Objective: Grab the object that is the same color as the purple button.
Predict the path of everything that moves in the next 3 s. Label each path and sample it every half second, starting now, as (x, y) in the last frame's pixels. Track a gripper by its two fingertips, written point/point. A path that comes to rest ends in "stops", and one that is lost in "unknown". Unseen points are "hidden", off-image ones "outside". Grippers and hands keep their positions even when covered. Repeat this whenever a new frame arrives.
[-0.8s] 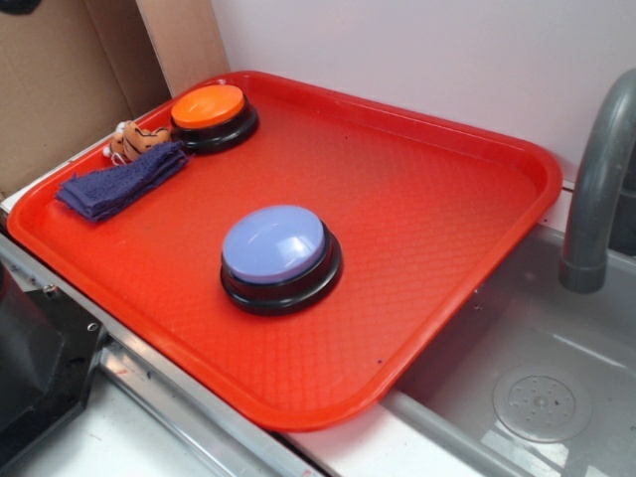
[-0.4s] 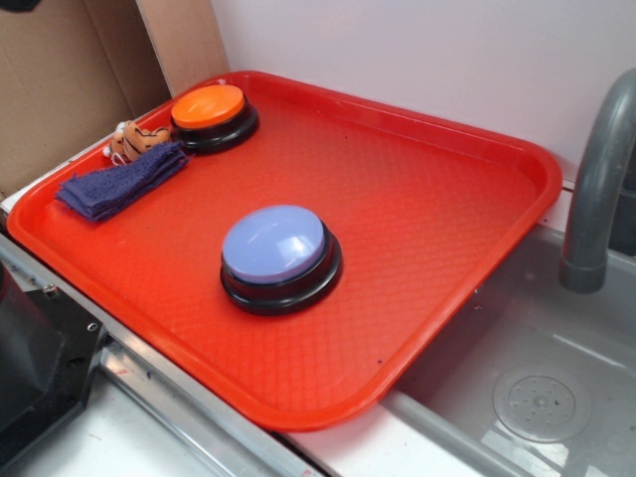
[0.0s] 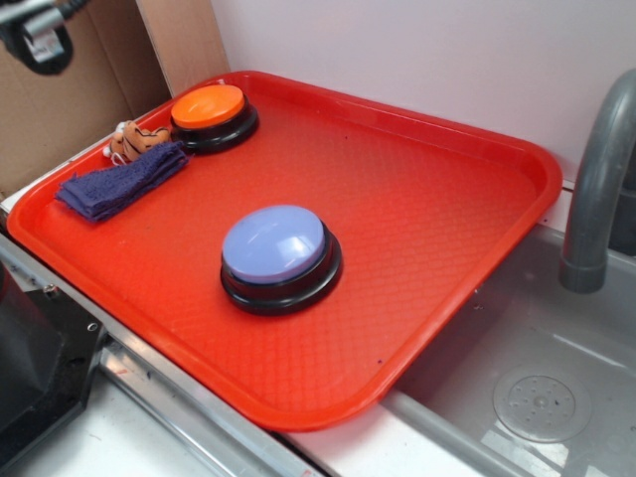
folded purple cloth: (122, 181) (122, 181) (122, 181) (122, 179) (123, 176) (116, 178) (103, 178)
robot's right gripper: (20, 34)/(59, 58) (78, 82)/(107, 120) (107, 147)/(140, 175) (109, 171)/(145, 198) (115, 174)/(151, 194) (116, 177)/(143, 189) (107, 175)/(133, 188)

